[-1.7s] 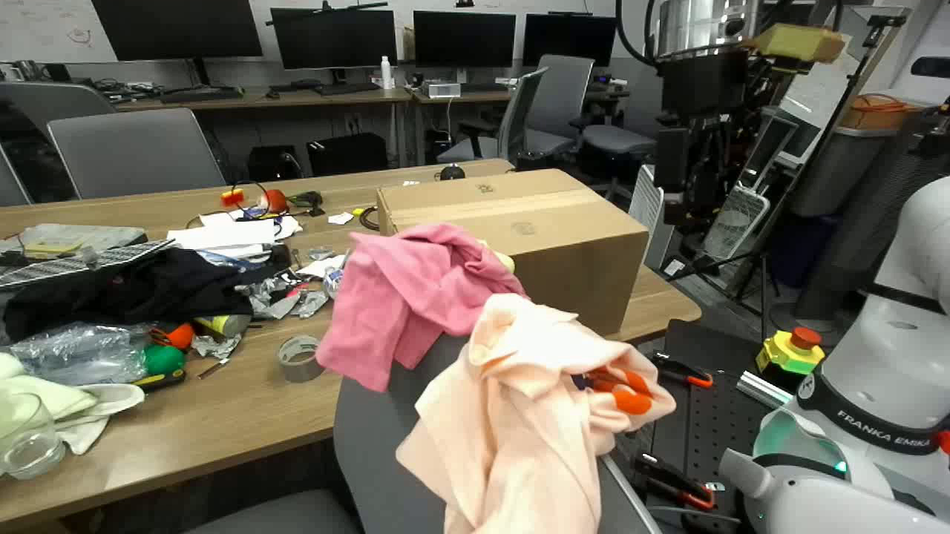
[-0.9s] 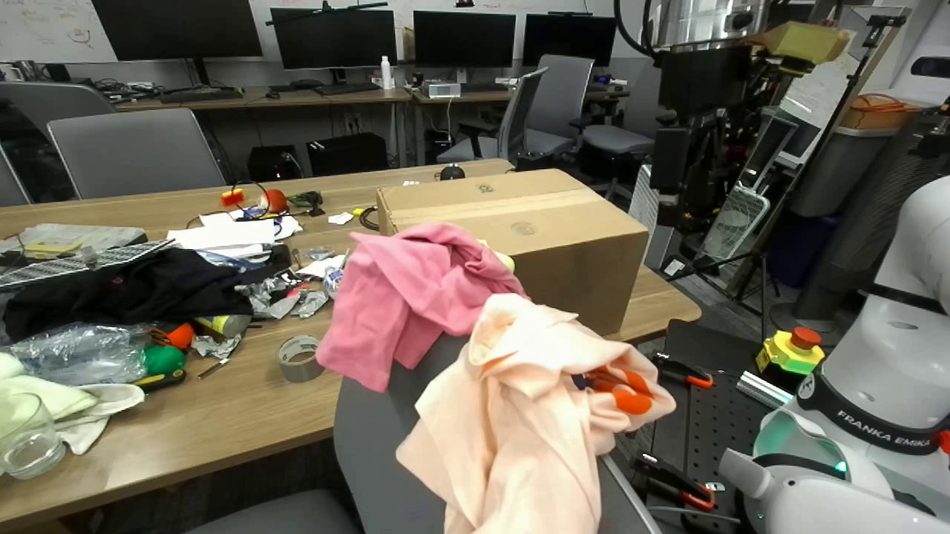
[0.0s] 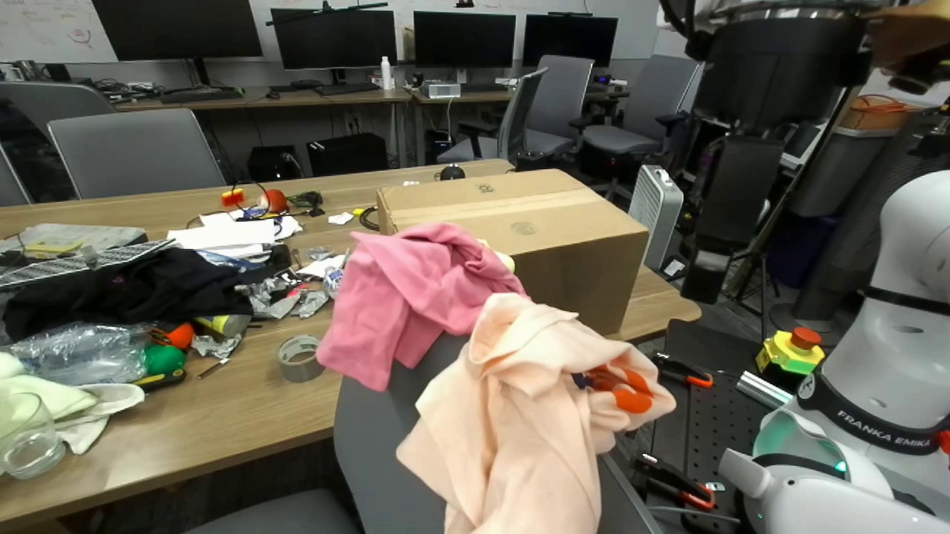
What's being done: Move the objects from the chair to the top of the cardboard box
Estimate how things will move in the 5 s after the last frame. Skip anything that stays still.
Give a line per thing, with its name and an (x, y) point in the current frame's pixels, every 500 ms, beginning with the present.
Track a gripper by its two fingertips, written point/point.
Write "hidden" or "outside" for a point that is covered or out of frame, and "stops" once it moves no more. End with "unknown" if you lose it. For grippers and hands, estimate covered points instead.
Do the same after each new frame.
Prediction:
peach cloth with orange print: (520, 418) (520, 418) (520, 418) (520, 418) (517, 418) (509, 418) (506, 412) (506, 399) (507, 358) (510, 261) (512, 136)
gripper: (700, 261)/(695, 298) (703, 311)/(714, 367) (704, 392)/(735, 502) (660, 400)/outside (605, 355)/(607, 471) (572, 336)/(556, 442) (558, 361)/(549, 411) (552, 369)/(549, 383) (551, 330)/(547, 343) (566, 224)/(560, 235) (566, 89)/(557, 94)

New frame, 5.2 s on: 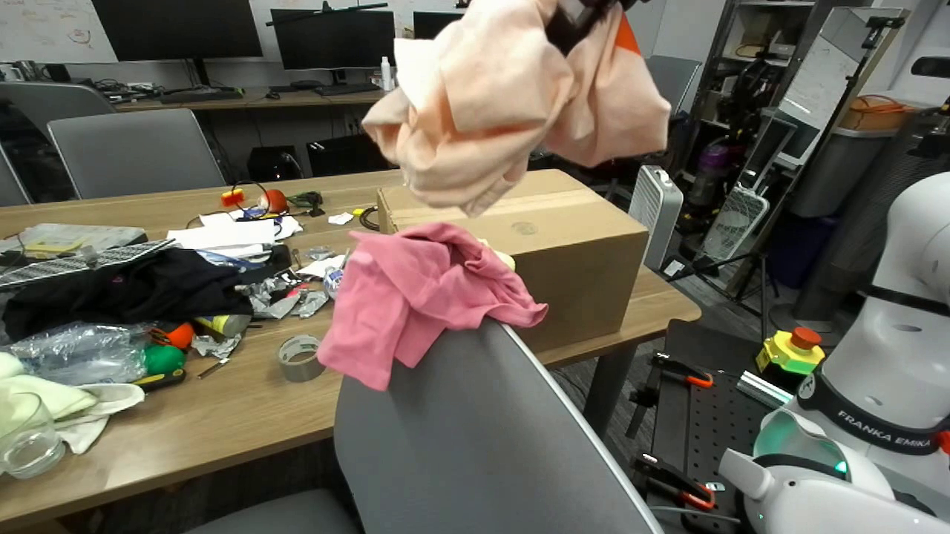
peach cloth with orange print: (512, 93) (550, 34) (566, 33) (552, 33) (551, 115) (552, 197) stops
gripper: (559, 51)/(549, 53) outside (587, 15)/(578, 13) (568, 15)/(560, 13) (562, 24)/(555, 21) (577, 31)/(542, 19) (589, 63)/(526, 56) (618, 126)/(542, 137) (620, 183)/(555, 225) (589, 199)/(555, 264) (562, 213)/(554, 295)

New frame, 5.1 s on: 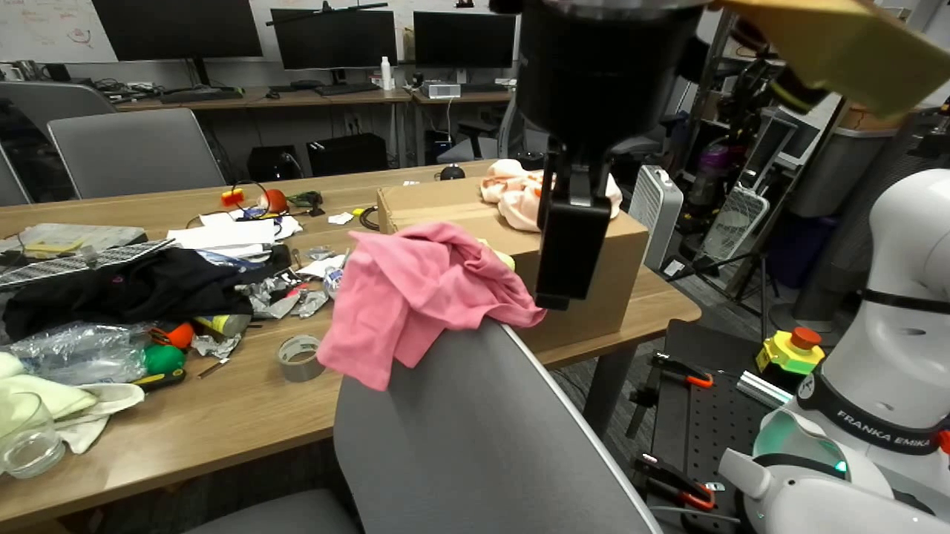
pink cloth: (419, 295) (419, 295) (419, 295) (419, 295) (418, 295) (417, 294) (416, 292) (416, 275) (416, 259) (408, 228) (408, 167)
gripper: (555, 215)/(549, 299) (506, 237)/(503, 321) (468, 234)/(451, 313) (464, 232)/(437, 307) (465, 236)/(435, 309) (468, 234)/(437, 302) (464, 249)/(447, 286) (456, 256)/(453, 262) (457, 218)/(452, 224) (455, 168)/(449, 173) (455, 69)/(446, 73)

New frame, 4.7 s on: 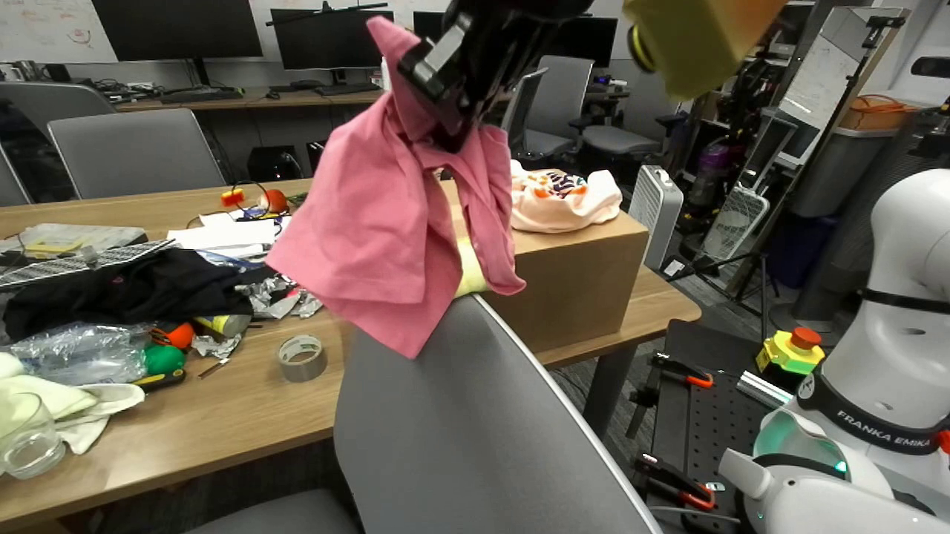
pink cloth: (401, 205) (414, 134) (458, 81) (519, 57) (541, 55) (534, 66) (527, 77) (528, 156) (528, 196) stops
gripper: (452, 135)/(445, 140) outside/(459, 2) outside outside outside (569, 15)/(563, 14) (546, 33)/(541, 31) (556, 70)/(530, 62) (573, 105)/(517, 100) (582, 143)/(513, 156) (566, 157)/(499, 185)

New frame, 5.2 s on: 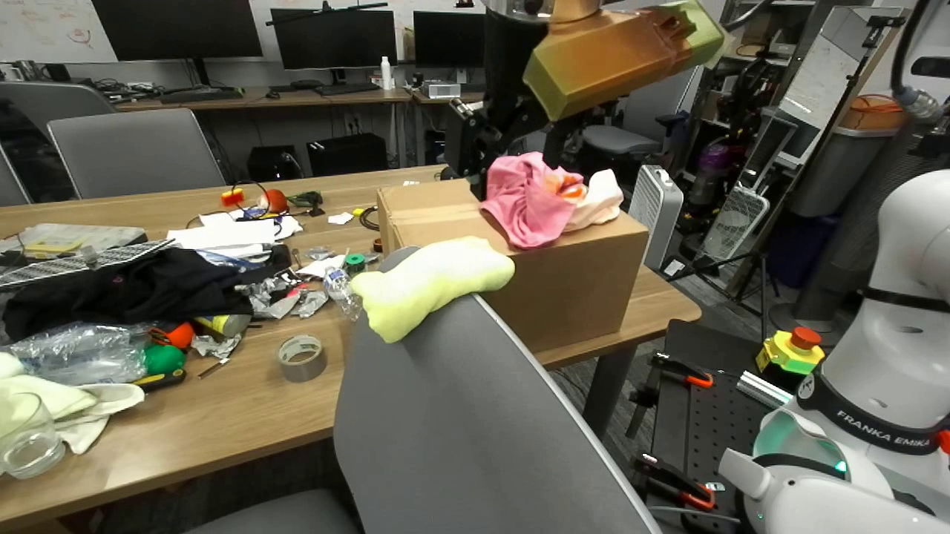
gripper: (544, 164)/(479, 193) (516, 222)/(446, 249) (526, 279)/(462, 320) (520, 278)/(462, 323) (501, 256)/(444, 301) (484, 234)/(426, 273) (464, 226)/(404, 261) (457, 241)/(398, 275) (461, 254)/(400, 284) (447, 256)/(412, 272) (433, 256)/(422, 261)

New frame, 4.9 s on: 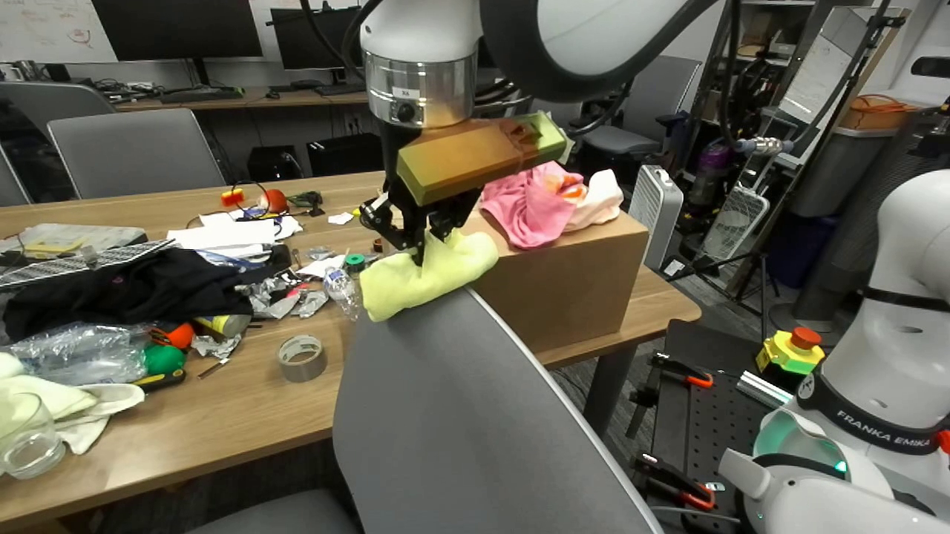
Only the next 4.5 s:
yellow towel: (427, 273) (425, 260) (420, 181) (444, 142) (490, 98) (526, 83) (523, 145) (513, 212) (513, 219) (512, 224)
gripper: (435, 256)/(420, 262) (432, 242)/(420, 246) (432, 165)/(419, 166) (454, 129)/(442, 129) (501, 89)/(491, 87) (541, 73)/(532, 70) (554, 73)/(539, 67) (569, 90)/(523, 76) (596, 150)/(532, 146) (666, 172)/(606, 187)

